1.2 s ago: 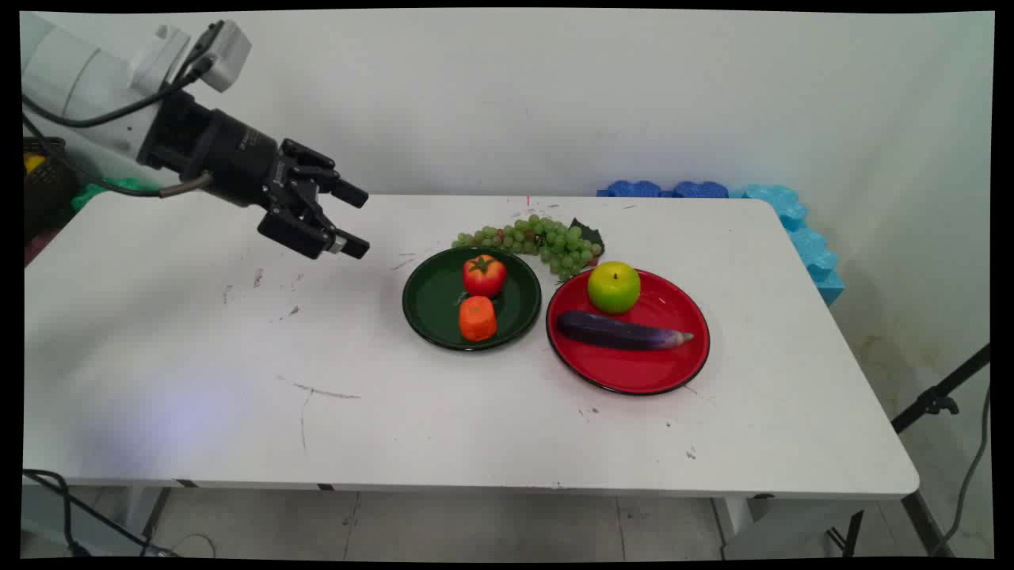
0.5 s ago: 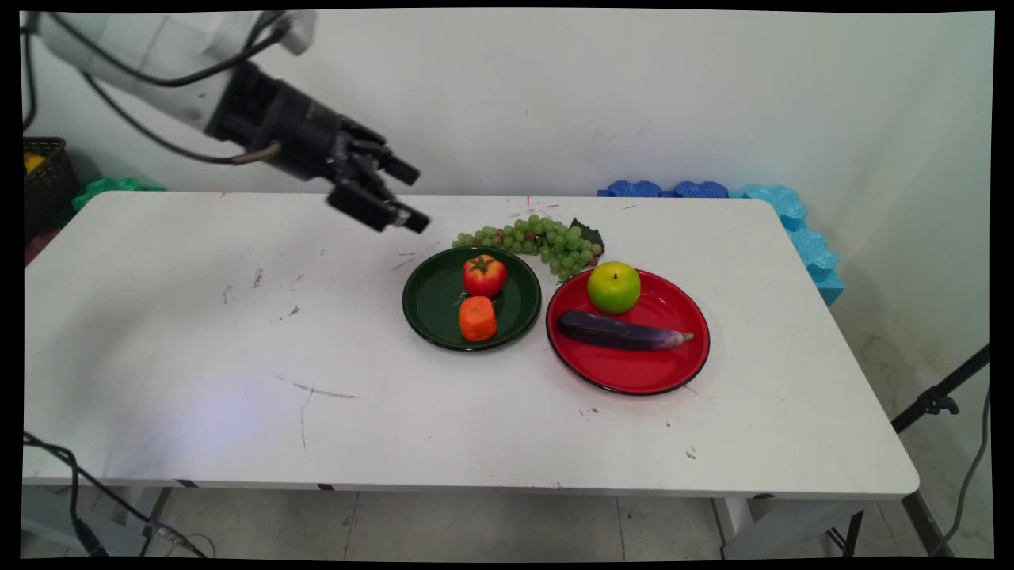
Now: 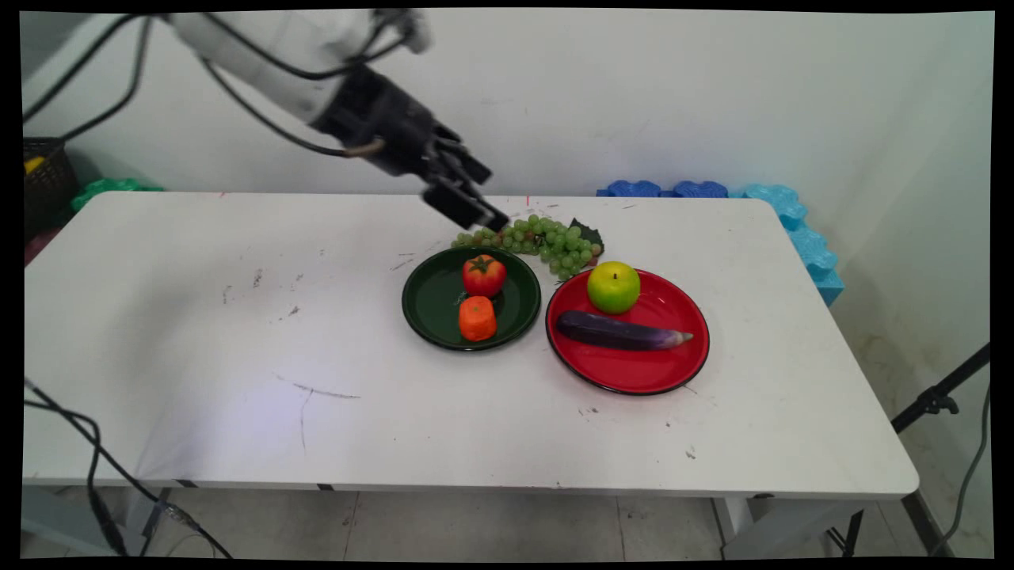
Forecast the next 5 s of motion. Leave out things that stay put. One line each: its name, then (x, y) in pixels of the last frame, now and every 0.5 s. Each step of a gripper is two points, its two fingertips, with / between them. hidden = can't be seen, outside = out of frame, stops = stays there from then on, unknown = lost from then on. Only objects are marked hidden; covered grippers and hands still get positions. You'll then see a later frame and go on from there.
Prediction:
purple eggplant: (623, 332) (623, 332) (623, 332) (623, 332) (623, 332) (623, 332) (622, 332) (621, 331) (623, 324) (627, 300) (598, 311)
robot gripper: (502, 225)/(486, 176) (570, 264)/(557, 211) (596, 294)/(591, 242) (620, 322)/(622, 272) (625, 341)/(629, 289) (629, 356)/(636, 304) (630, 352)/(638, 312) (629, 345)/(635, 323) (630, 337)/(636, 314) (635, 311)/(641, 289) (605, 321)/(613, 298)

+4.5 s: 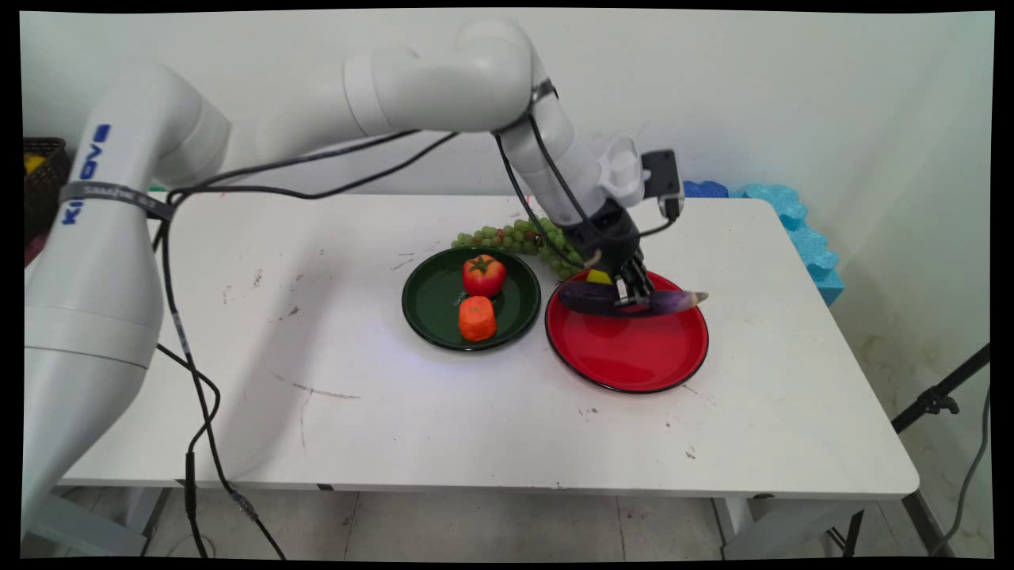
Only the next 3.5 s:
purple eggplant: (629, 299) (600, 311) (570, 322) (541, 339) (521, 378) (520, 409) (525, 418) (529, 424)
robot gripper: (637, 310)/(643, 288) (607, 320)/(614, 298) (577, 331)/(586, 307) (547, 348)/(557, 324) (524, 389)/(539, 365) (523, 422)/(539, 395) (530, 431)/(544, 403) (535, 439)/(548, 410)

